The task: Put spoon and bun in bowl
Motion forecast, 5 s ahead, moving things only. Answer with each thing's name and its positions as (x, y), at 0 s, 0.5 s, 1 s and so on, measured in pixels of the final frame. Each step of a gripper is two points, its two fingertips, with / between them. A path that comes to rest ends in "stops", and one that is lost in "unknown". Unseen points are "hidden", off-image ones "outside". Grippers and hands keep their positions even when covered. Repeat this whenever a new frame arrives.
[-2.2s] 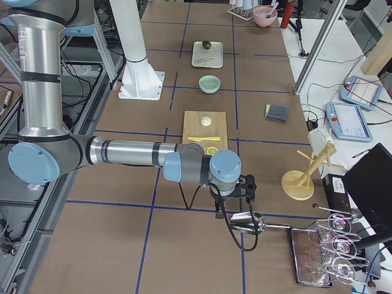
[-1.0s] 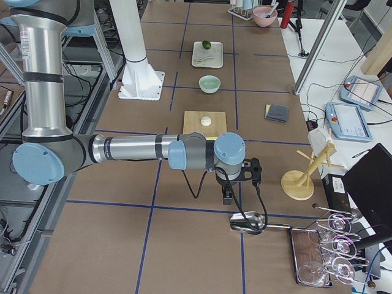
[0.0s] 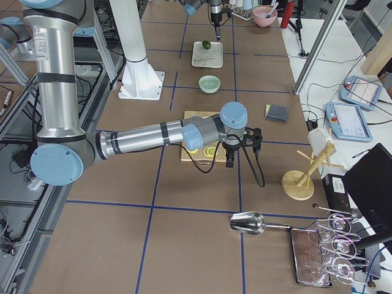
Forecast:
white spoon: (204, 59) (204, 59) (204, 59) (204, 59) (204, 58) (204, 56) (205, 54) (210, 53) (216, 52) (221, 54) (224, 59)
left gripper: (230, 168)/(230, 164) (230, 157)/(230, 154) (230, 147)/(230, 144) (230, 142)/(230, 139) (230, 137)/(230, 134) (229, 133)/(229, 130) (228, 130)/(228, 126) (221, 127)/(221, 124) (213, 125)/(213, 122) (208, 125)/(208, 120) (206, 125)/(206, 120)
right gripper: (219, 41)/(219, 39) (215, 50)/(215, 48) (212, 58)/(212, 56) (211, 59)/(211, 57) (209, 60)/(209, 58) (209, 57)/(209, 55) (209, 55)/(209, 53) (215, 54)/(215, 52) (220, 53)/(220, 51) (225, 55)/(225, 53) (227, 59)/(227, 57)

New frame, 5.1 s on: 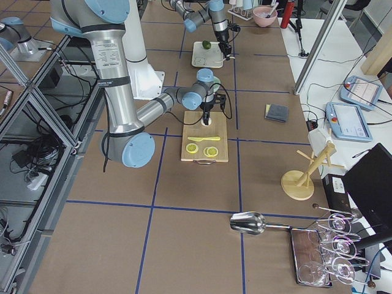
white spoon: (224, 59) (220, 67) (217, 72) hidden hidden hidden hidden (215, 82) (215, 82) (216, 81) hidden
white bun: (206, 121) (208, 118) (210, 114) (212, 109) (215, 104) (212, 95) (209, 86) (208, 81) (208, 84) (208, 87) (208, 88)
left gripper: (206, 125)/(206, 120) (208, 121)/(208, 117) (210, 116)/(210, 113) (212, 111)/(212, 108) (215, 106)/(215, 102) (212, 97)/(212, 94) (209, 88)/(209, 84) (208, 83)/(208, 79) (209, 84)/(209, 80) (209, 86)/(209, 82) (219, 97)/(219, 93)
right gripper: (228, 60)/(228, 58) (224, 67)/(224, 65) (221, 72)/(221, 70) (222, 72)/(222, 70) (223, 72)/(223, 70) (227, 60)/(227, 58) (230, 46)/(230, 44) (232, 37)/(233, 36) outside outside outside

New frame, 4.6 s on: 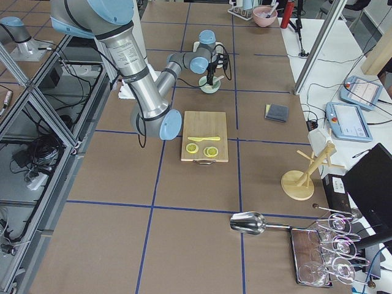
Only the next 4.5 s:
left gripper: (209, 86)/(209, 82) (221, 98)/(221, 94) (228, 130)/(227, 127) (235, 165)/(233, 162) (238, 189)/(236, 186) (233, 200)/(232, 196) (229, 210)/(229, 206) (227, 217)/(227, 212) stops

